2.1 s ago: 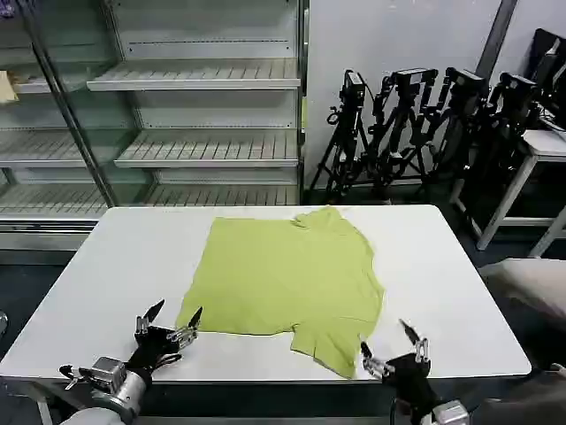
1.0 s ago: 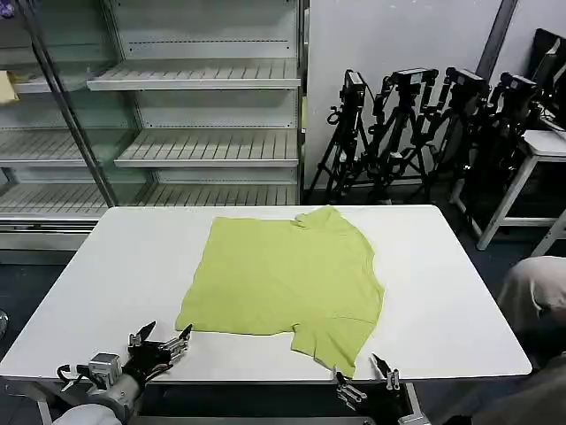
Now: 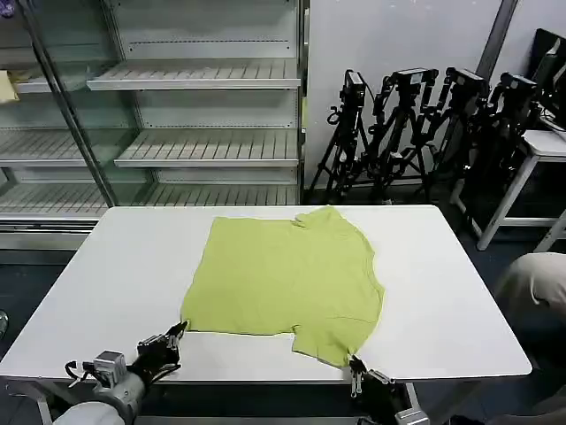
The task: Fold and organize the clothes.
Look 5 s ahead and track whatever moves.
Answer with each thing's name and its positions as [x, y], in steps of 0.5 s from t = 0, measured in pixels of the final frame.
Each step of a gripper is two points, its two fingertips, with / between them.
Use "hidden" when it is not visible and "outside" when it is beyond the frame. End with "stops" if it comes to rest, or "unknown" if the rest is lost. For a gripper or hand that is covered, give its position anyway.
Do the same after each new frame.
lime green T-shirt: [288, 280] [288, 273] [288, 266] [288, 259] stops
robot's left gripper: [184, 320]/[184, 320] [186, 294]/[187, 294] [195, 273]/[195, 273] [198, 264]/[199, 264] [198, 262]/[199, 262] [198, 259]/[198, 259] [198, 257]/[199, 257] [182, 262]/[208, 261] [180, 271]/[207, 271] [193, 276]/[194, 276] [195, 280]/[196, 280]
robot's right gripper: [350, 348]/[350, 348] [354, 318]/[354, 318] [353, 290]/[353, 290] [356, 273]/[356, 273] [352, 263]/[352, 263] [352, 255]/[352, 255] [350, 254]/[350, 254] [343, 260]/[370, 254] [353, 280]/[382, 274] [370, 289]/[370, 289] [369, 292]/[369, 292]

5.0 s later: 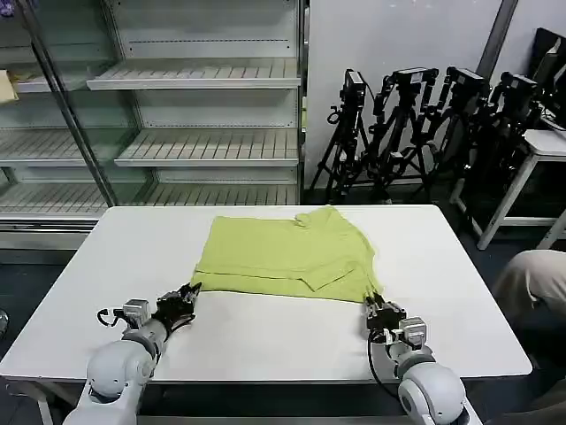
lime green T-shirt: [287, 255] [287, 259] [284, 279] [282, 296] [281, 303] stops
robot's left gripper: [195, 280]/[196, 280] [194, 284]/[195, 284] [185, 303]/[185, 303] [173, 325]/[174, 326] [150, 328]/[183, 330] [164, 291]/[196, 295] [181, 257]/[209, 261] [184, 244]/[210, 247] [182, 245]/[207, 249] [184, 246]/[209, 249] [202, 247]/[202, 247]
robot's right gripper: [369, 292]/[369, 292] [372, 298]/[372, 298] [377, 321]/[377, 321] [376, 342]/[376, 342] [367, 347]/[403, 337] [361, 294]/[395, 286] [338, 244]/[367, 239] [328, 228]/[354, 226] [323, 235]/[348, 232] [320, 236]/[345, 235] [332, 237]/[332, 237]

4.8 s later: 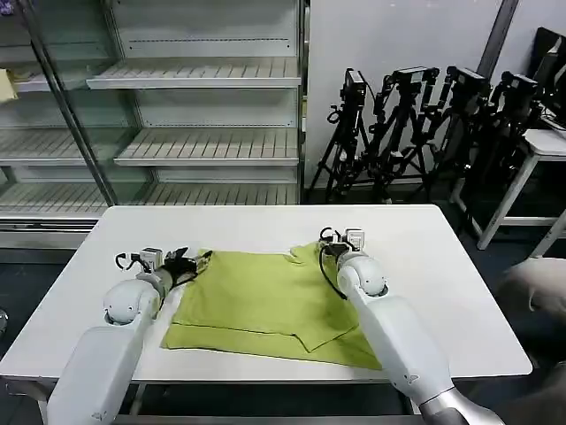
lime green T-shirt: [279, 305] [279, 303] [277, 303] [275, 305] [273, 310] [272, 314] [273, 318] stops
robot's left gripper: [200, 247]/[200, 247] [203, 249]/[203, 249] [201, 248]/[201, 248] [195, 245]/[196, 245] [196, 258]/[197, 258] [189, 267]/[190, 267] [186, 279]/[187, 279] [186, 287]/[187, 287] [189, 289]/[190, 289] [173, 287]/[202, 292] [172, 289]/[201, 290]
robot's right gripper: [334, 237]/[334, 237] [331, 238]/[331, 238] [330, 233]/[330, 233] [337, 236]/[337, 236] [343, 249]/[343, 249] [344, 267]/[344, 267] [348, 271]/[348, 271] [350, 283]/[350, 283] [352, 290]/[352, 290] [337, 301]/[367, 294] [342, 300]/[373, 293]

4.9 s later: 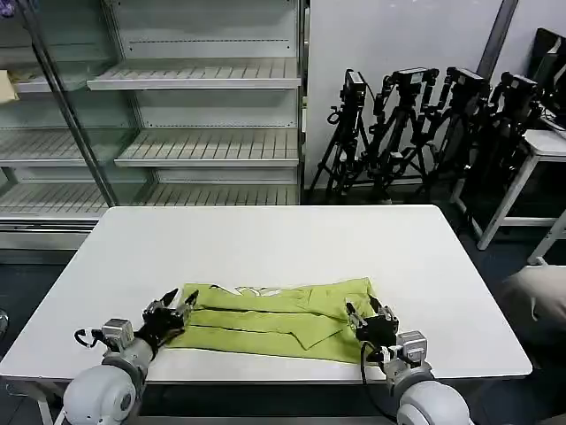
lime green T-shirt: [274, 321] [274, 321] [274, 321] [256, 316] [237, 312] [218, 308] [223, 312] stops
robot's left gripper: [171, 285]/[201, 288] [184, 304]/[185, 304] [190, 304]/[191, 304] [156, 290]/[157, 290] [92, 262]/[92, 262] [199, 274]/[200, 274] [253, 287]/[254, 287] [245, 279]/[275, 289] [203, 276]/[235, 281] [180, 291]/[195, 292] [189, 299]/[190, 299]

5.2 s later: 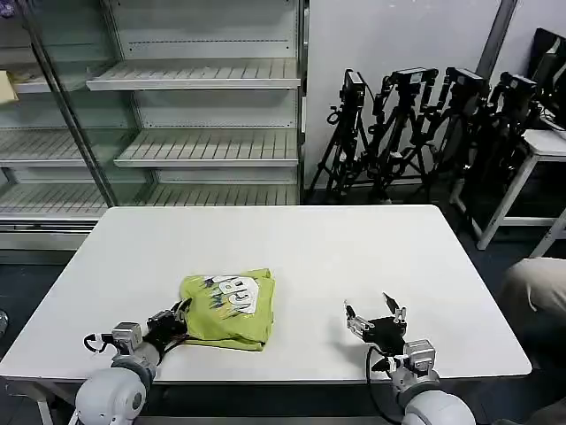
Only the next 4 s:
lime green T-shirt: [225, 310] [138, 300] [96, 276] [182, 297] [225, 294] [238, 298] [251, 303] stops
robot's left gripper: [190, 299]/[190, 299] [127, 281]/[128, 281] [82, 239]/[82, 239] [201, 280]/[201, 280] [242, 265]/[244, 265] [259, 249]/[291, 248] [214, 237]/[247, 239] [153, 243]/[186, 247] [137, 246]/[172, 252]
robot's right gripper: [349, 298]/[381, 292] [347, 296]/[379, 289] [347, 297]/[379, 291] [345, 297]/[377, 290] [357, 280]/[389, 274] [366, 259]/[398, 253] [361, 251]/[393, 244] stops

